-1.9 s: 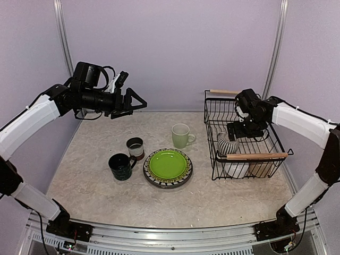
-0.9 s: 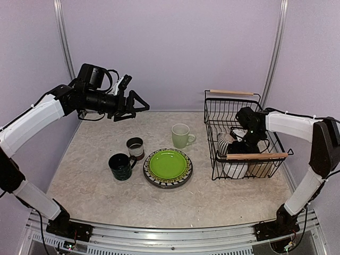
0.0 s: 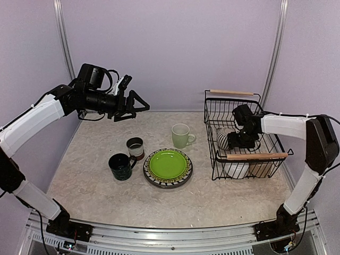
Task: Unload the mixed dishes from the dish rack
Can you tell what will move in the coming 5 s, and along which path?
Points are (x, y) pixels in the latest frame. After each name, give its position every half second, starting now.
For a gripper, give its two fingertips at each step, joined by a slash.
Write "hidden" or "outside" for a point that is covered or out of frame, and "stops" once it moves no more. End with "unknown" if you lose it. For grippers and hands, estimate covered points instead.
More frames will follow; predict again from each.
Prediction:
striped mug: (226, 139) (226, 141) (237, 141) (240, 142) (240, 141) (241, 142) (243, 143) (244, 143) (242, 139) (243, 132) (239, 118)
robot's left gripper: (136, 115)/(149, 108) (136, 115)/(149, 108) (136, 115)/(148, 107) (137, 115)/(149, 107) (138, 117)/(150, 109) (138, 118)/(150, 109) (138, 118)/(150, 109) (138, 118)/(150, 109) (138, 118)/(150, 109) (139, 118)/(150, 109) (143, 122)/(153, 111)
robot's right gripper: (230, 146)/(244, 146) (219, 134)/(237, 132) (231, 140)/(250, 137) (233, 135)/(252, 129) (221, 133)/(232, 125) (224, 140)/(231, 134) (232, 136)/(240, 131) (233, 135)/(236, 134) (233, 129)/(235, 128) (241, 114)/(243, 115) (244, 98)/(245, 100)

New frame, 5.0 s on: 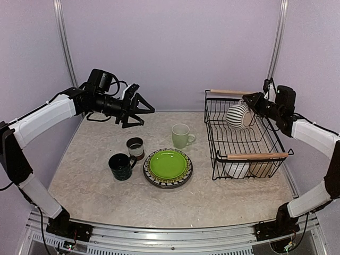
striped mug: (239, 116) (216, 113) (187, 117) (166, 120) (161, 119) (140, 125) (97, 144) (93, 164) (91, 170) stops
robot's left gripper: (144, 122)/(154, 111) (145, 119)/(150, 105) (141, 107)/(138, 91) (156, 119)/(152, 104) (160, 119)/(159, 115) (159, 115)/(159, 114) (92, 145)/(94, 144) (100, 165)/(101, 164) (97, 165)/(104, 158) (86, 129)/(102, 116) (115, 115)/(131, 105)
robot's right gripper: (244, 96)/(245, 98) (215, 83)/(216, 85) (173, 97)/(174, 98) (165, 95)/(166, 96) (161, 93)/(161, 94) (174, 92)/(178, 100) (191, 92)/(204, 97) (202, 96)/(217, 101) (207, 102)/(226, 105) (227, 124)/(248, 121) (244, 142)/(255, 140)

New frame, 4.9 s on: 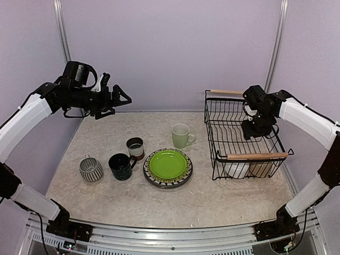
white bowl: (236, 167) (235, 165) (232, 154) (234, 145) (234, 145) (234, 145) (231, 143) (228, 141) (225, 138) (227, 133) (231, 128)
robot's left gripper: (115, 111)/(131, 101) (112, 117)/(126, 107) (112, 117)/(125, 107) (113, 118)/(125, 107) stops
robot's right gripper: (245, 137)/(257, 135) (238, 157)/(247, 155) (230, 144)/(240, 142) (226, 132)/(245, 133) (231, 135)/(247, 146) (234, 137)/(246, 152) (232, 136)/(242, 151) (228, 132)/(239, 145) (228, 129)/(235, 137) (229, 127)/(236, 134) (232, 117)/(242, 121)

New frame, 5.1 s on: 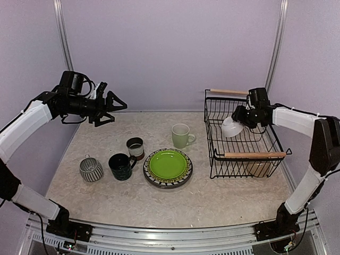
white bowl: (232, 127) (229, 123) (227, 121) (236, 135) (247, 145) (239, 135) (239, 137) (238, 136) (229, 117) (187, 119) (140, 151)
robot's left gripper: (114, 118)/(126, 106) (129, 125)/(140, 113) (163, 124)/(170, 106) (196, 121)/(198, 100) (200, 128)/(203, 109) (169, 112)/(178, 97) (132, 110)/(148, 105) (113, 112)/(130, 109) (109, 108)/(126, 104) (95, 105)/(112, 99) (78, 99)/(95, 90)
robot's right gripper: (233, 116)/(243, 121) (231, 117)/(237, 125) (234, 109)/(237, 119) (235, 102)/(236, 111) (236, 94)/(244, 103) (242, 130)/(258, 132) (241, 136)/(254, 137) (247, 136)/(248, 136) (246, 116)/(246, 116) (202, 103)/(202, 103) (142, 156)/(143, 156)

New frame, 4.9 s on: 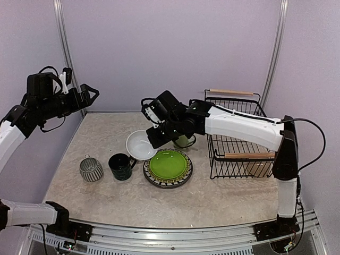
white bowl: (141, 145) (135, 170) (131, 186) stops
beige bowl with white inside: (259, 166) hidden hidden hidden (259, 166) (259, 166) (259, 166) (259, 166) (256, 164) (244, 140) (222, 134)
robot's right gripper: (152, 139)/(152, 138) (140, 175)/(140, 175) (137, 181)/(141, 178) (144, 152)/(155, 145) (215, 125)/(233, 122) (253, 134)/(270, 137) (243, 153)/(258, 153) (245, 153)/(258, 153) (247, 157)/(258, 157) (223, 137)/(232, 139) (219, 117)/(231, 121)

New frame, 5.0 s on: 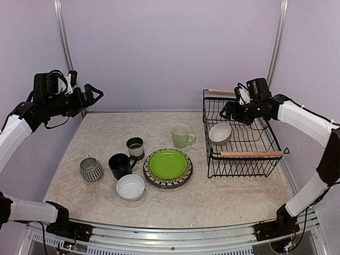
beige bowl with white inside: (220, 133) (225, 134) (225, 133) (219, 122) (209, 105) (155, 134) (129, 170) (129, 181) (129, 183) stops
robot's left gripper: (87, 104)/(102, 94) (88, 104)/(103, 94) (88, 104)/(103, 94) (88, 104)/(103, 94) (88, 104)/(103, 94) (88, 104)/(103, 94) (88, 104)/(103, 94) (88, 104)/(103, 94) (86, 104)/(102, 94) (65, 80)/(79, 71) (47, 69)/(62, 60)
robot's right gripper: (221, 114)/(234, 118) (228, 126)/(244, 129) (233, 135)/(237, 135) (239, 128)/(240, 128) (225, 99)/(226, 99) (149, 131)/(149, 131) (139, 167)/(140, 167) (138, 175)/(139, 174) (140, 159)/(153, 152) (209, 85)/(236, 79) (260, 54)/(287, 56)

